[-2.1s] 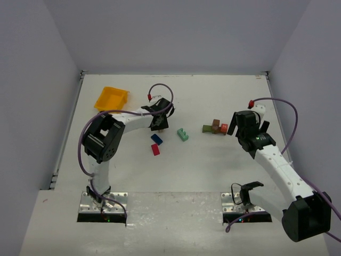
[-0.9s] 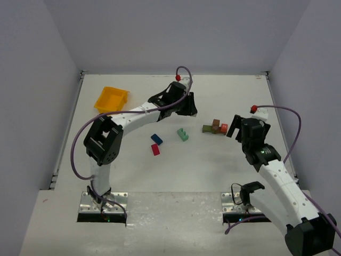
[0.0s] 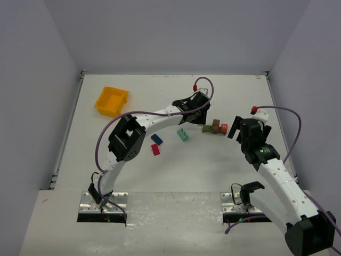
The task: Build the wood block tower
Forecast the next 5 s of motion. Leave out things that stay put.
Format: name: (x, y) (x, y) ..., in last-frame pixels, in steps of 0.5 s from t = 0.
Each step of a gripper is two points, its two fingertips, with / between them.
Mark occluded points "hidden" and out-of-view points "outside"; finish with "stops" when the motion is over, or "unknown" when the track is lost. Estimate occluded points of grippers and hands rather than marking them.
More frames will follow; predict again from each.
robot's left gripper: (200, 120)/(204, 121) (201, 122)/(205, 123) (196, 122)/(198, 125) (208, 110)/(207, 115) (208, 117)/(207, 121) (210, 119)/(209, 123) (209, 122)/(208, 126) stops
robot's right gripper: (235, 129)/(253, 136) (235, 129)/(253, 137) (236, 129)/(254, 137) (239, 131)/(258, 139) (241, 132)/(260, 140) (245, 134)/(264, 142) (248, 134)/(266, 143) (251, 136)/(269, 145) stops

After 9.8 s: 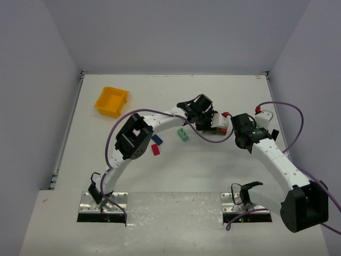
robot's left gripper: (210, 123)/(209, 128) (211, 123)/(210, 129) (212, 118)/(209, 135) (207, 116)/(205, 134) (184, 91)/(193, 110) (125, 103)/(144, 98) (124, 106)/(141, 99) (129, 107)/(145, 101) (131, 108)/(147, 102) (134, 109)/(150, 104) (136, 110)/(151, 106)
robot's right gripper: (252, 138)/(270, 147) (252, 138)/(270, 147) (252, 138)/(270, 147) (246, 131)/(265, 140) (233, 128)/(252, 134) (212, 134)/(230, 133) (189, 133)/(207, 126) (177, 137)/(193, 128) (177, 139)/(193, 131) (177, 141)/(192, 133) (178, 143)/(193, 135)

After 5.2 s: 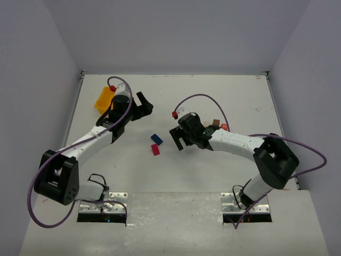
mint green notched block: (183, 134) hidden hidden hidden hidden hidden (182, 122) (183, 124) (183, 124) (180, 126) (179, 138)
robot's left gripper: (136, 110)/(152, 106) (137, 111)/(152, 106) (137, 110)/(153, 106) (139, 111)/(154, 108) (140, 112)/(155, 109) (143, 113)/(158, 111) (174, 123)/(182, 128) (179, 122)/(184, 127) (181, 123)/(182, 125) (181, 126)/(182, 129) (180, 137)/(178, 142)
robot's right gripper: (178, 143)/(194, 134) (179, 141)/(195, 134) (177, 140)/(193, 133) (177, 142)/(192, 134) (179, 140)/(190, 135) (182, 138)/(186, 136) (180, 126)/(183, 123) (181, 129)/(184, 125) (182, 129)/(185, 125) (175, 133)/(188, 119) (177, 146)/(187, 131)

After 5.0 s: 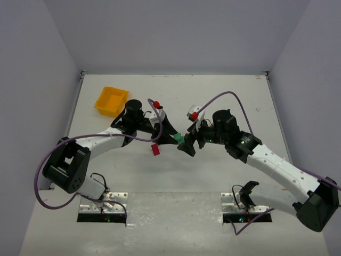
mint green notched block: (178, 139) (178, 139) (179, 137) (190, 121) (200, 83) (210, 106) (215, 120) stops
robot's left gripper: (179, 138)/(178, 142) (179, 138)/(178, 143) (179, 139)/(178, 143) (176, 120)/(177, 136) (156, 100)/(169, 106) (146, 102)/(162, 104) (147, 103)/(163, 105) (148, 103)/(163, 106) (148, 103)/(163, 106) stops
robot's right gripper: (177, 147)/(186, 132) (176, 148)/(183, 135) (177, 144)/(179, 139) (190, 125)/(193, 122) (202, 88)/(205, 83) (217, 121)/(218, 116) stops

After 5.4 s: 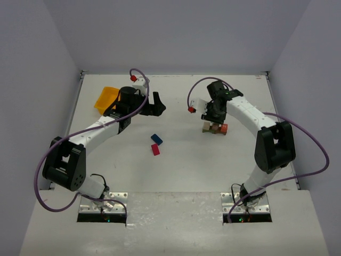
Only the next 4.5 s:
robot's left gripper: (150, 104)/(165, 108) (151, 104)/(165, 108) (151, 104)/(166, 108) (151, 105)/(166, 108) (151, 105)/(166, 109) (139, 103)/(156, 102) (120, 108)/(137, 101) (118, 111)/(135, 103) stops
robot's right gripper: (217, 123)/(218, 118) (217, 123)/(218, 118) (217, 124)/(219, 118) (216, 128)/(220, 114) (216, 125)/(222, 108) (202, 108)/(215, 93) (164, 144)/(176, 130) (159, 138)/(174, 128) (148, 134)/(162, 124) (151, 143)/(163, 134)

